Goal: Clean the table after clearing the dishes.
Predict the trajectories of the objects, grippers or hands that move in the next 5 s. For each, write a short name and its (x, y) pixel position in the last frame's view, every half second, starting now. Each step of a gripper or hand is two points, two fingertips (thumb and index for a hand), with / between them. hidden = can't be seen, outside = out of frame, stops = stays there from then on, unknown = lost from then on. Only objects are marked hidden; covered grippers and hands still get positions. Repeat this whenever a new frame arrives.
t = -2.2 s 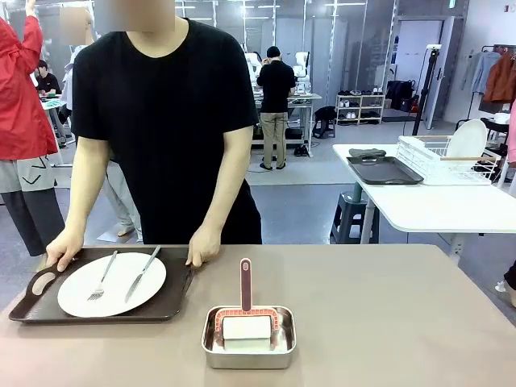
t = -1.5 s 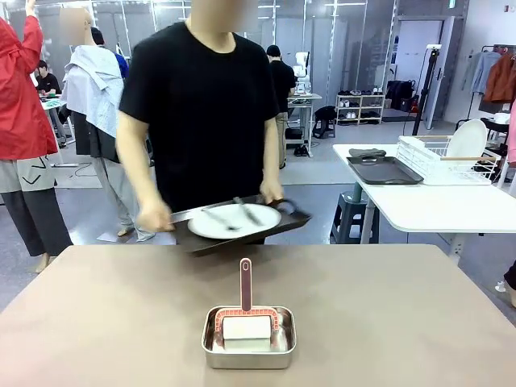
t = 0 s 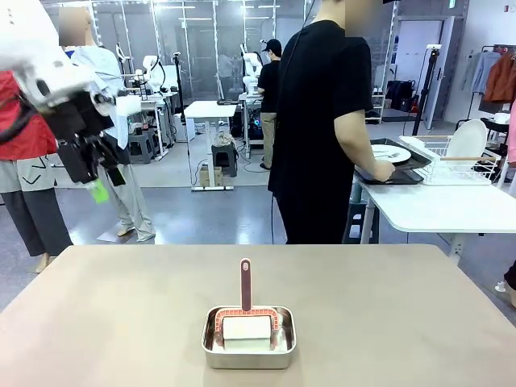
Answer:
dark serving tray: (385, 157) (385, 166) stops
white plate: (382, 153) (381, 164) stops
silver fork: (377, 156) (379, 166) (381, 168) (383, 169) (383, 169) (377, 132) (383, 124) (389, 115) (389, 117) (389, 120) (389, 122)
silver table knife: (371, 151) (373, 160) stops
dark grey cloth: hidden (367, 152) (367, 152) (367, 152) (367, 152) (374, 122) (383, 118) (391, 114) (389, 117) (387, 120) (385, 123)
hand on the left: (393, 168)/(388, 177) (385, 171)/(379, 179) (386, 170)/(380, 178) (385, 166)/(386, 168) (375, 170)/(380, 168) (385, 137)/(387, 143) (385, 127)/(387, 133) (385, 117)/(386, 123) stops
hand on the right: outside outside outside (362, 148)/(367, 149) (365, 148)/(372, 150) (368, 117)/(375, 121) (376, 114)/(384, 116) (385, 110)/(393, 111) (382, 111)/(391, 114) (380, 111)/(388, 116) (377, 111)/(385, 119)
robot's left gripper: (103, 202)/(122, 186) (101, 199)/(120, 183) (133, 187)/(149, 171) (227, 199)/(236, 186) (237, 223)/(243, 209) (245, 252)/(250, 238) (249, 258)/(253, 244) (250, 258)/(254, 245) (250, 268)/(252, 255) (248, 281)/(251, 269) (245, 289)/(246, 278)

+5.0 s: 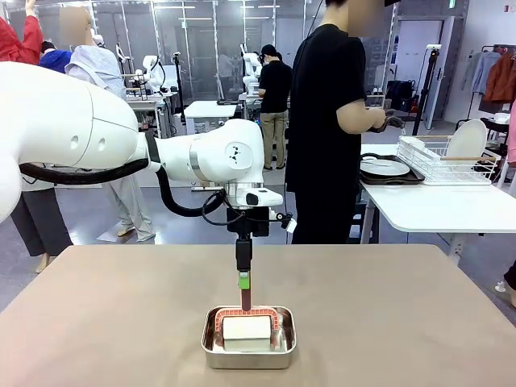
silver fork: (389, 122) (404, 104) (417, 138) (427, 141) stops
silver table knife: (376, 164) (376, 164) (376, 164) (376, 164) (373, 159) (382, 126) (385, 110) hidden hidden (400, 106) (409, 128)
pink lint roller: (247, 306) (247, 306) (247, 306) (246, 305) (215, 260) (173, 276) (174, 278) (180, 275) (185, 278) (181, 288) (146, 288)
dark grey cloth: (385, 123) hidden hidden hidden hidden (384, 129) (379, 114) hidden (382, 117) (379, 113) hidden
hand on the left: (383, 114)/(383, 121) (399, 109)/(401, 115) (419, 133)/(422, 135) (372, 163)/(378, 160) (373, 154)/(377, 152) (379, 127)/(380, 133) (381, 114)/(383, 119) (379, 119)/(381, 124) (383, 117)/(385, 121) (394, 115)/(397, 120) (406, 130)/(411, 129)
robot's left gripper: (245, 289)/(246, 278) (245, 290)/(246, 284) (245, 289)/(245, 288) (244, 288)/(244, 287) (212, 240)/(209, 238) (166, 255)/(159, 256) (167, 258)/(160, 259) (170, 255)/(163, 256) (178, 261)/(171, 264) (173, 272)/(165, 275) (137, 273)/(130, 276)

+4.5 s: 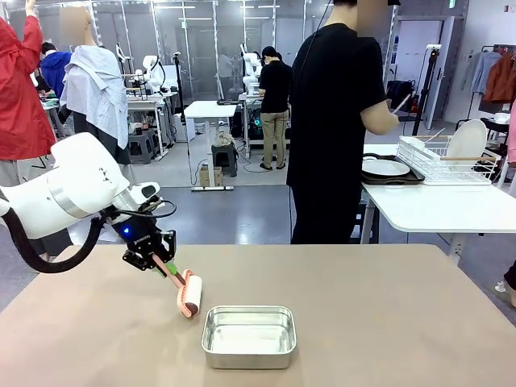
white plate: (383, 167) (383, 167) (383, 167) (382, 165) (376, 151) (384, 143) (393, 136) (397, 131) (386, 129) (400, 133) (436, 126)
silver table knife: (400, 106) (409, 128) (417, 139) stops
pink lint roller: (181, 288) (146, 288) (99, 286) (54, 283) (30, 251) (19, 229) (18, 227) (32, 215) (105, 171) (204, 201) (201, 221)
dark grey cloth: (379, 113) hidden hidden hidden (378, 131) (369, 135) (372, 129) (378, 124) (381, 131) (376, 125) (368, 123)
hand on the left: (394, 115)/(397, 120) (406, 130)/(411, 129) (415, 147)/(418, 148) (404, 161)/(404, 167) (386, 151)/(385, 159) (385, 140)/(383, 148) (386, 133)/(384, 142) (386, 128)/(384, 136) (381, 124)/(378, 133) (393, 127)/(390, 135) (437, 117)/(435, 127)
robot's left gripper: (173, 272)/(165, 275) (137, 273)/(130, 276) (89, 271)/(82, 273) (42, 268)/(33, 269) (24, 242)/(14, 242) (5, 206)/outside (9, 213)/outside (10, 210)/(1, 210) (110, 134)/(104, 129) (194, 182)/(194, 175) (191, 223)/(192, 216)

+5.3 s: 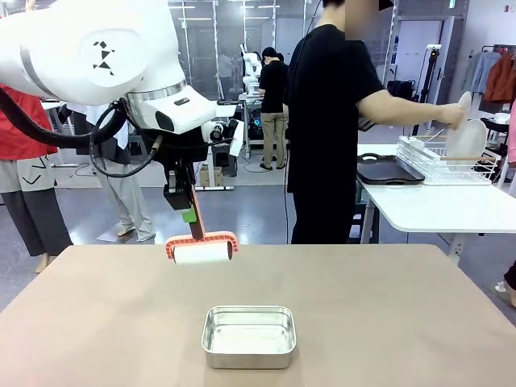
white plate: (458, 121) (457, 135) (457, 146) stops
pink lint roller: (200, 232) (226, 270) (248, 301) (248, 306) (249, 312) (250, 309) stops
dark grey cloth: (363, 122) hidden hidden hidden (362, 149) stops
hand on the left: (463, 111)/(461, 123) (468, 124)/(473, 129) (463, 141)/(472, 140) (411, 174)/(417, 171) (351, 198)/(354, 202) (338, 199)/(343, 202) (330, 198)/(337, 201) (331, 196)/(339, 197) (276, 200)/(282, 204) (195, 197)/(194, 205) (200, 212)/(197, 219)
hand on the right: outside outside outside outside (361, 142)/(366, 139) (355, 143)/(360, 140) (350, 143)/(355, 141) outside (322, 184)/(324, 189) (294, 202)/(297, 208) (283, 216)/(286, 224)
robot's left gripper: (191, 218)/(193, 212) (228, 265)/(230, 258) (246, 287)/(247, 281) (246, 294)/(248, 288) (249, 298)/(249, 292) (248, 298)/(249, 282) (247, 297)/(248, 278) (246, 294)/(247, 271) (245, 293)/(247, 271) (243, 280)/(242, 260) (170, 217)/(156, 219)

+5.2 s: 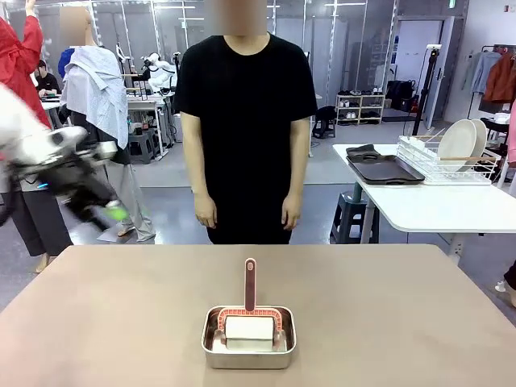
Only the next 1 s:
hand on the left: (215, 221)/(213, 228) (213, 228)/(209, 236) (210, 236)/(206, 243)
hand on the right: (283, 223)/(285, 230) (286, 230)/(289, 237) (289, 237)/(293, 243)
robot's left gripper: (112, 222)/(98, 233) outside outside

